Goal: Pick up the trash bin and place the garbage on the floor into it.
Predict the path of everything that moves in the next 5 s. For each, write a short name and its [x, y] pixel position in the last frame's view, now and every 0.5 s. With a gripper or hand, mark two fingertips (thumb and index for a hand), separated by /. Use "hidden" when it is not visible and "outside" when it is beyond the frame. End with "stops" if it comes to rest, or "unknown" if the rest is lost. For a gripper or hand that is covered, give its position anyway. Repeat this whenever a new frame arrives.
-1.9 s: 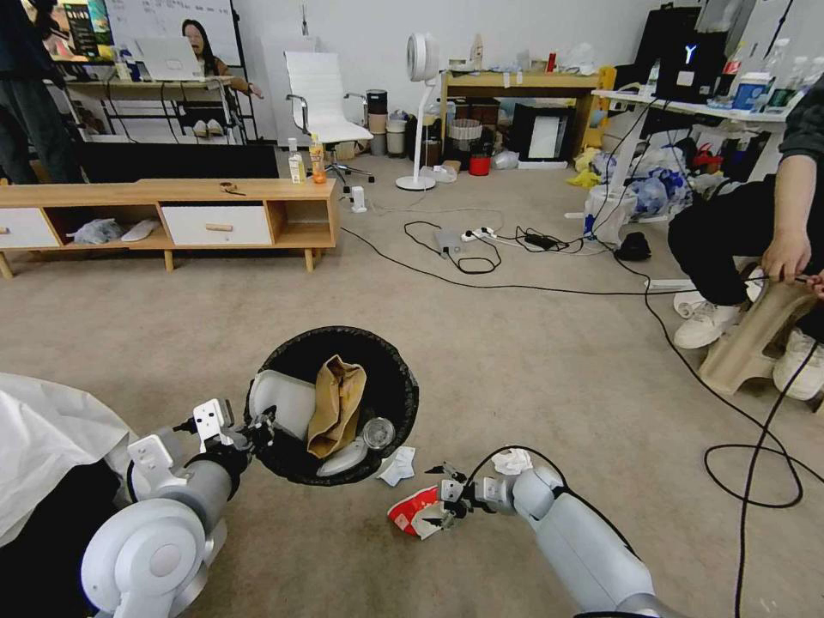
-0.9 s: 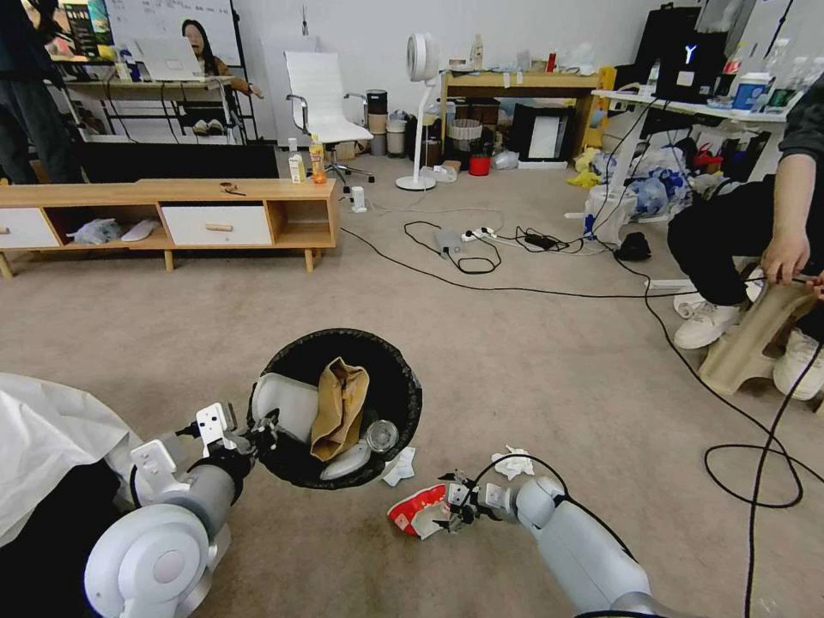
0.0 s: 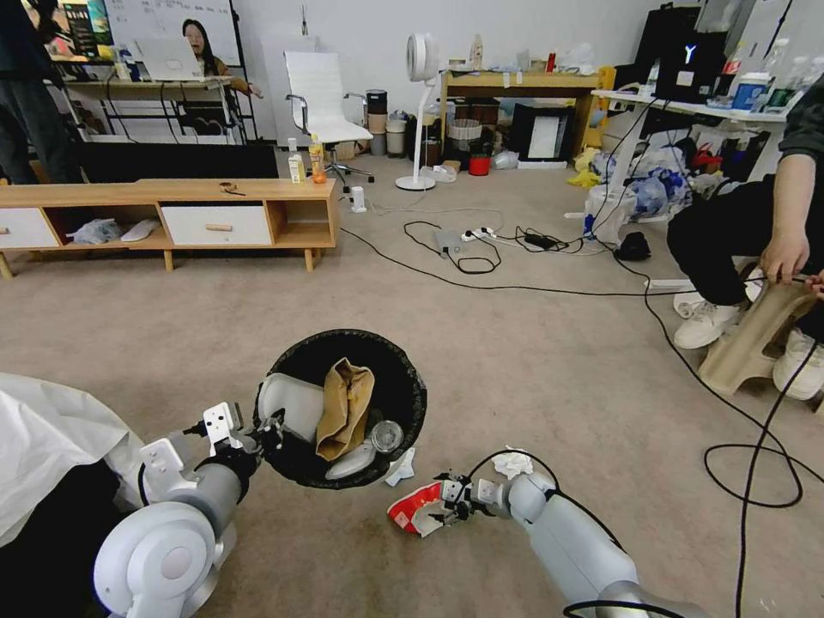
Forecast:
trash bin with black liner: [340, 408] [345, 408] [346, 408] [342, 403] [342, 403] [343, 405] [343, 409] [353, 416] stops
red and white wrapper: [418, 509] [417, 505] [412, 503] [429, 440] [471, 357] [481, 311] [454, 291] [383, 326] [326, 391] [333, 421] [335, 433]
robot's left gripper: [278, 415]/[281, 413] [283, 414]/[286, 413] [284, 413]/[287, 412] [281, 413]/[283, 412] [278, 407]/[281, 406] [279, 407]/[281, 406] [276, 415]/[278, 414] [291, 424]/[294, 423] stops
robot's right gripper: [439, 479]/[433, 516] [435, 494]/[434, 506] [428, 501]/[428, 501] [423, 467]/[423, 468] [479, 366]/[479, 367] [516, 318]/[515, 318] [480, 307]/[479, 307] [413, 335]/[413, 335] [354, 397]/[354, 397] [364, 401]/[359, 411] [377, 383]/[346, 415]

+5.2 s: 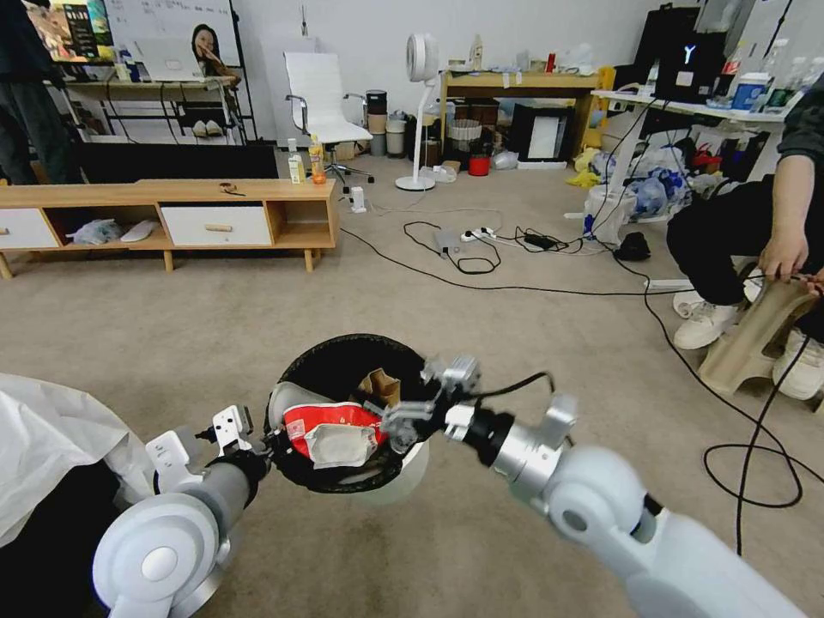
trash bin with black liner: [352, 418] [340, 409] [337, 408] [335, 406] [335, 406] [337, 407] [337, 409] [336, 410] [335, 411] [337, 415] [340, 417]
red and white wrapper: [335, 434] [323, 426] [321, 424] [320, 422] [320, 422] [321, 423] [322, 424] [321, 425] [321, 426] [324, 429] [327, 431]
crumpled white tissue: hidden [512, 462] [512, 462] [512, 462] [515, 473] [521, 500] [524, 516] stops
pale blue wipe: hidden [395, 465] [395, 465] [395, 465] [394, 476] [391, 503] [389, 518] stops
human hand on the left: [796, 270]/[784, 281] [796, 270]/[784, 281] [795, 270]/[784, 281] [794, 270]/[783, 281] [800, 276]/[789, 286] [814, 289]/[805, 299] [822, 297]/[814, 306] stops
robot's left gripper: [290, 426]/[292, 425] [276, 421]/[279, 420] [273, 419]/[275, 417] [270, 416]/[273, 415] [271, 418]/[274, 417] [272, 421]/[274, 419] [272, 421]/[274, 420] [271, 421]/[274, 419] [270, 421]/[272, 420] [273, 425]/[275, 424] [275, 428]/[277, 426]
robot's right gripper: [390, 353]/[351, 391] [535, 211]/[478, 237] [622, 331]/[561, 330] [611, 436]/[556, 434] [603, 425]/[549, 423] [604, 422]/[549, 420] [604, 420]/[549, 419] [592, 429]/[540, 428] [572, 481]/[524, 483] [557, 489]/[515, 491] [552, 498]/[512, 499]

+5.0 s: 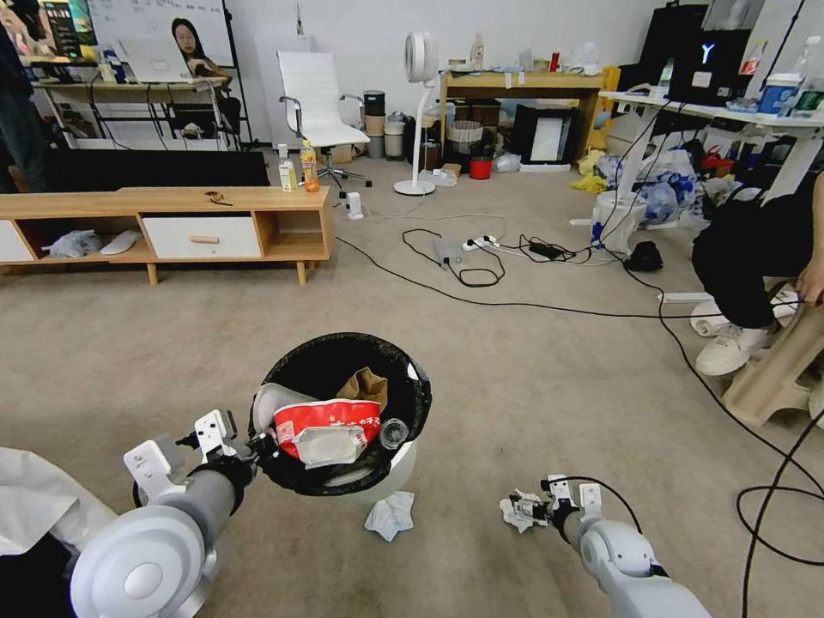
crumpled white tissue: [523, 512] [523, 512] [523, 512] [523, 512] [524, 510] [525, 507] [525, 504] [523, 503] [523, 503] [523, 503] [545, 419]
robot's right gripper: [552, 498]/[512, 499] [552, 506]/[518, 507] [535, 511]/[524, 511] [526, 511]/[525, 511] [524, 510]/[524, 510] [536, 509]/[516, 510] [547, 506]/[508, 507] [535, 504]/[513, 505] [526, 506]/[525, 506] [527, 505]/[527, 505] [557, 416]/[556, 416]

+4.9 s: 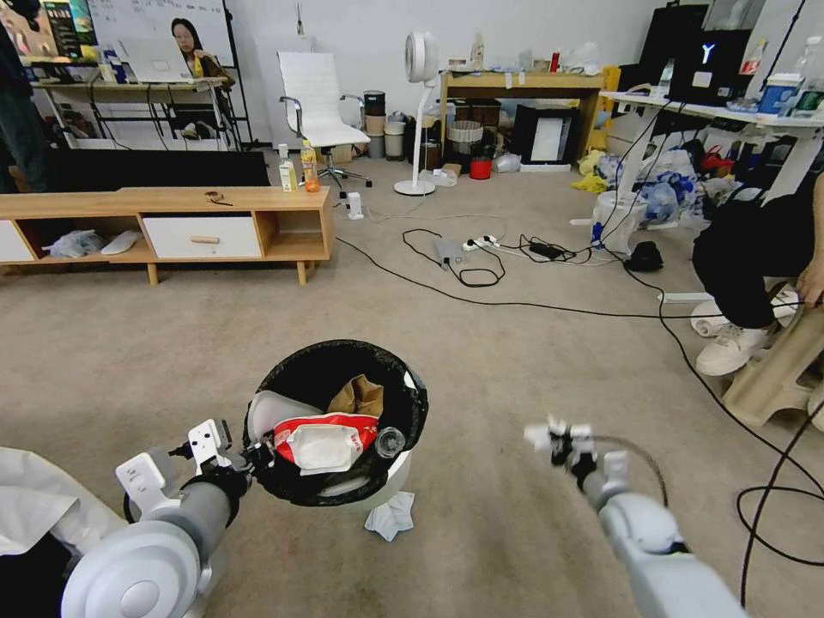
trash bin with black liner: [336, 425] [341, 431] [349, 437] [351, 434] [352, 429] [350, 428] [349, 427] [344, 428] [330, 434] stops
red and white wrapper: [324, 443] [330, 446] [341, 456] [347, 456] [348, 454] [346, 453] [343, 452] [338, 453] [324, 457] stops
crumpled white tissue: [545, 435] [547, 317] [459, 305] [365, 355] [348, 372] [341, 401] [334, 433] [325, 457] [313, 461] stops
robot's left gripper: [270, 436]/[272, 435] [274, 439]/[276, 438] [285, 444]/[287, 443] [290, 439]/[293, 437] [290, 436]/[292, 434] [289, 433]/[291, 432] [285, 435]/[287, 434] [280, 437]/[282, 435] [264, 448]/[266, 446] [259, 442]/[262, 441] [262, 439]/[264, 438]
robot's right gripper: [548, 443]/[548, 443] [560, 317]/[560, 317] [469, 309]/[469, 309] [383, 362]/[383, 363] [370, 372]/[368, 376] [382, 370]/[356, 392] [429, 289]/[384, 327] [538, 224]/[488, 247] [545, 317]/[497, 338] [539, 372]/[495, 390] [534, 402]/[492, 419]

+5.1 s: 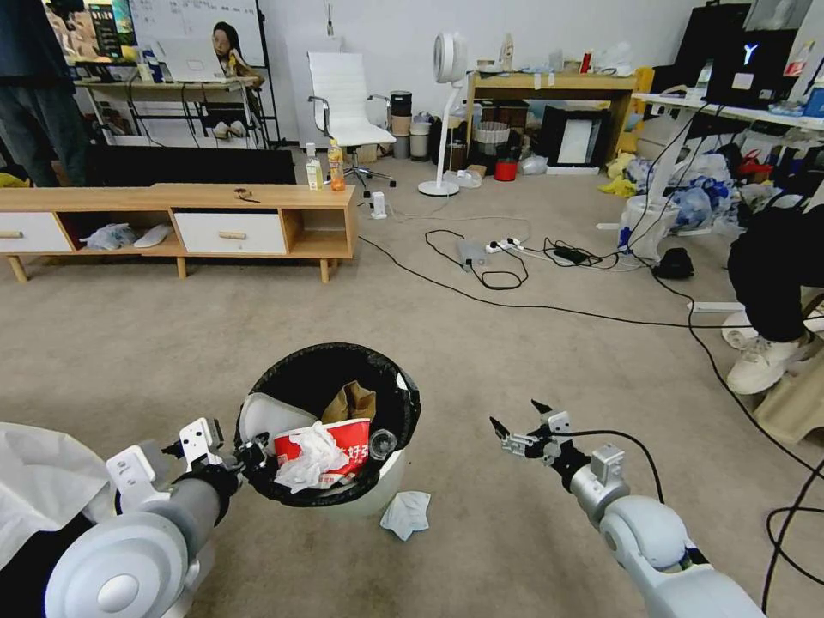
pale blue wipe: [406, 514] [409, 514] [442, 515] stops
robot's right gripper: [534, 407]/[493, 423] [528, 440]/[488, 455] [526, 450]/[486, 465] [507, 460]/[469, 475] [493, 482]/[456, 495] [495, 486]/[459, 499] [482, 481]/[447, 495] [475, 488]/[440, 504] [470, 502]/[436, 520] [468, 501]/[434, 519] [458, 499]/[441, 509]

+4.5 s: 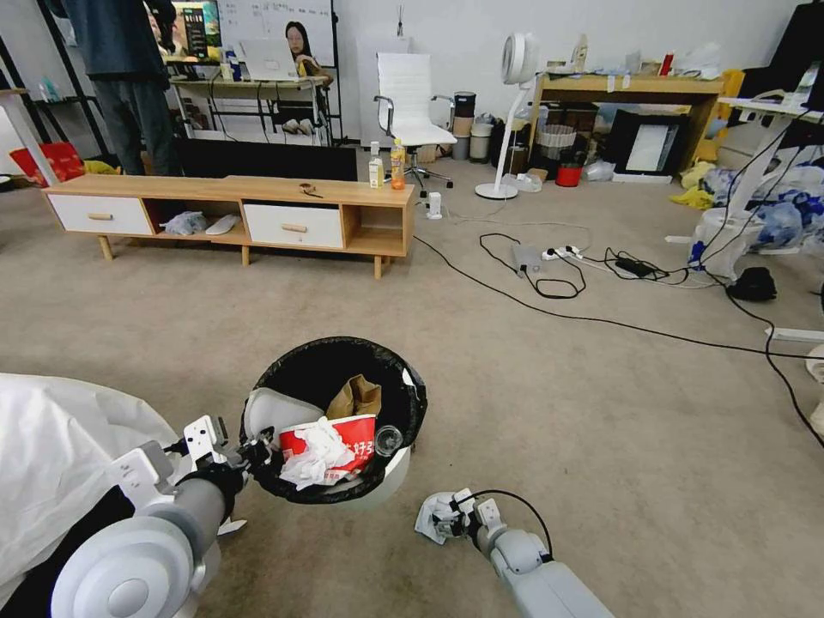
trash bin with black liner: [333, 422] [334, 421] [334, 420] [332, 419] [330, 418] [314, 412] [312, 413] [316, 413] [321, 413] stops
red and white wrapper: [327, 449] [328, 449] [327, 448] [325, 447] [323, 447] [309, 440] [306, 442] [312, 441] [317, 440] stops
crumpled white tissue: [317, 453] [318, 452] [317, 452] [315, 451] [313, 451] [299, 443] [296, 444] [301, 444] [306, 444] stops
pale blue wipe: [439, 518] [439, 515] [446, 501] [465, 469] [483, 436] [506, 337] [434, 288] [388, 324] [342, 360] hidden hidden
robot's left gripper: [267, 433]/[269, 432] [267, 432]/[269, 431] [269, 432]/[271, 430] [269, 431]/[272, 430] [264, 430]/[266, 429] [248, 424]/[251, 423] [246, 426]/[249, 425] [252, 427]/[254, 426] [258, 426]/[260, 425] stops
robot's right gripper: [468, 501]/[434, 519] [458, 499]/[441, 509] [451, 502]/[451, 502] [452, 497]/[451, 497] [483, 433]/[482, 433] [514, 327]/[514, 327] [459, 266]/[459, 266] [382, 275]/[382, 276] [356, 339]/[356, 340] [352, 369]/[346, 377] [376, 365]/[347, 393]

